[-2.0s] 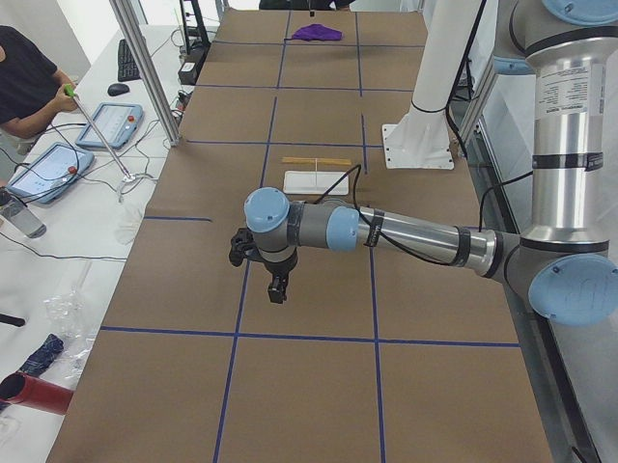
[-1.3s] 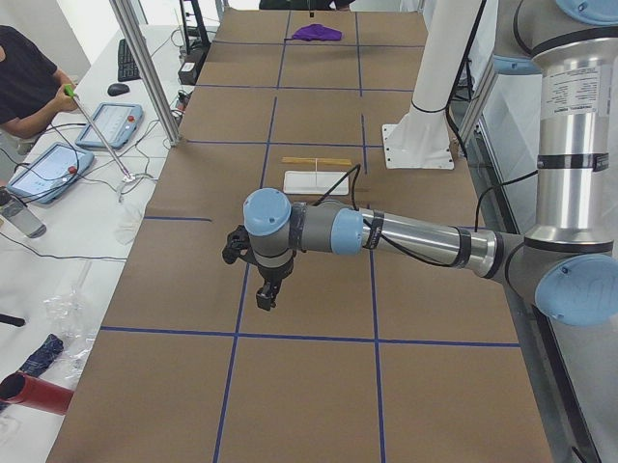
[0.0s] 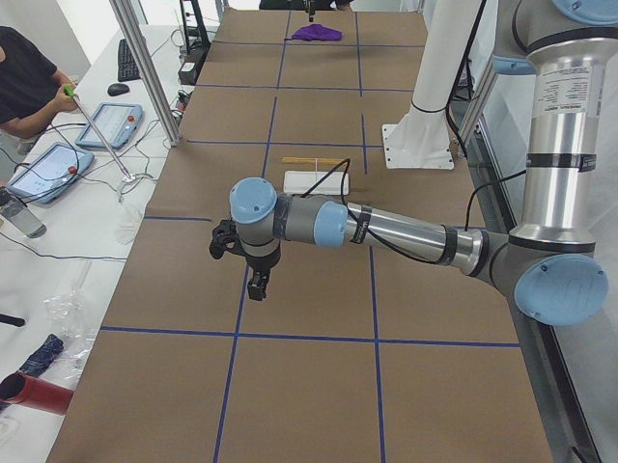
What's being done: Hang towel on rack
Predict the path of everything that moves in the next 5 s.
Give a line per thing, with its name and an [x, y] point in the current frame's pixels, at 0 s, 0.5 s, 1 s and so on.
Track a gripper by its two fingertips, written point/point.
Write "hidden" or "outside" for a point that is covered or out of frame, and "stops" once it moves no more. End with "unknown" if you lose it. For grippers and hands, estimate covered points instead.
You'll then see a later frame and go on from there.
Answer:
purple towel: [317, 33] [317, 33] [317, 33] [316, 32] [314, 32] [313, 31] [308, 39] [302, 51] [298, 62] [303, 68] [307, 73]
robot's left gripper: [262, 296]/[272, 264] [263, 287]/[275, 256] [265, 280]/[276, 249] [264, 280]/[276, 248] [263, 279]/[275, 247] [263, 275]/[274, 244] [260, 266]/[271, 236] [258, 239]/[271, 209] [278, 187]/[281, 159] [295, 143]/[288, 120] [303, 119]/[289, 100]
robot's right gripper: [311, 23]/[308, 15] [316, 28]/[312, 20] [316, 31]/[313, 23] [316, 30]/[315, 23] [314, 31]/[313, 26] [308, 27]/[308, 27] [303, 16]/[303, 16] [296, 18]/[296, 18] [298, 42]/[298, 42] [304, 52]/[304, 52] [304, 51]/[304, 51]

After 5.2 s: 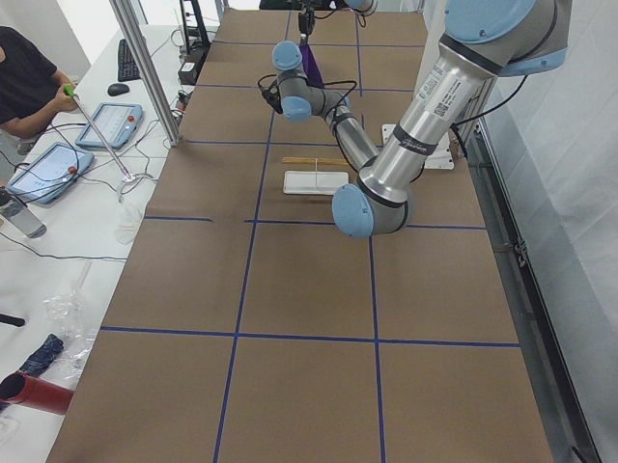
purple towel: [309, 75] [310, 72] [311, 69] [310, 82] [307, 114] [306, 141] [309, 150] [308, 158] [307, 163] [306, 167] [305, 170]
robot's left gripper: [305, 113]/[290, 97] [308, 106]/[293, 93] [310, 103]/[299, 94] [305, 98]/[305, 98] [304, 100]/[304, 100] [304, 109]/[304, 109] [304, 126]/[304, 126] [298, 161]/[297, 161] [294, 177]/[294, 176] [289, 190]/[289, 189] [289, 199]/[283, 187]
robot's right gripper: [303, 49]/[303, 49] [303, 46]/[303, 46] [304, 43]/[304, 43] [304, 41]/[304, 41] [306, 35]/[308, 38] stops

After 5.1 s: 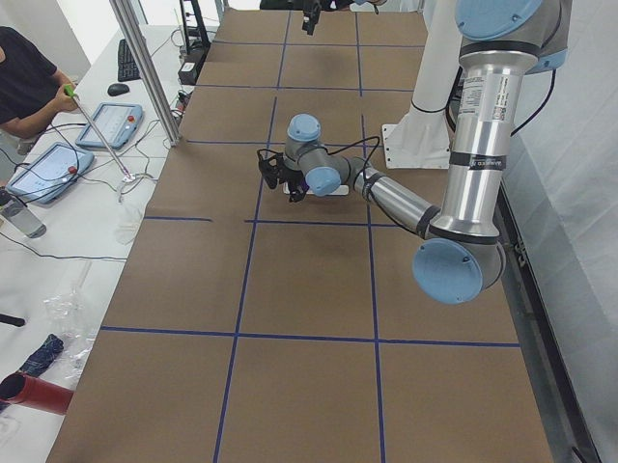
robot's left gripper: [290, 200]/[282, 186] [287, 205]/[282, 182] [264, 227]/[273, 204] [249, 284]/[268, 259] [251, 315]/[270, 285] [269, 324]/[283, 291] stops
robot's right gripper: [305, 33]/[309, 37] [304, 39]/[309, 39] [305, 39]/[306, 33] [301, 17]/[300, 9] outside outside [315, 3]/outside [321, 8]/outside stops

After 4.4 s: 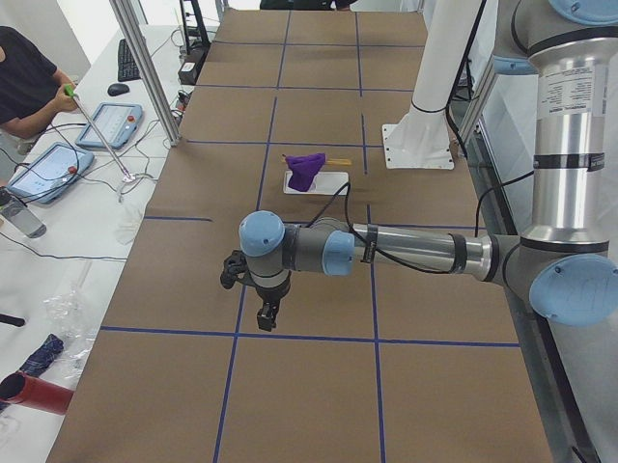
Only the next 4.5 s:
robot's left gripper: [272, 325]/[284, 293] [272, 323]/[284, 291] [273, 321]/[285, 289] [272, 318]/[284, 287] [273, 316]/[284, 284] [273, 315]/[285, 284] [273, 312]/[285, 281] [273, 312]/[285, 280] [273, 311]/[285, 279] [270, 304]/[283, 273]

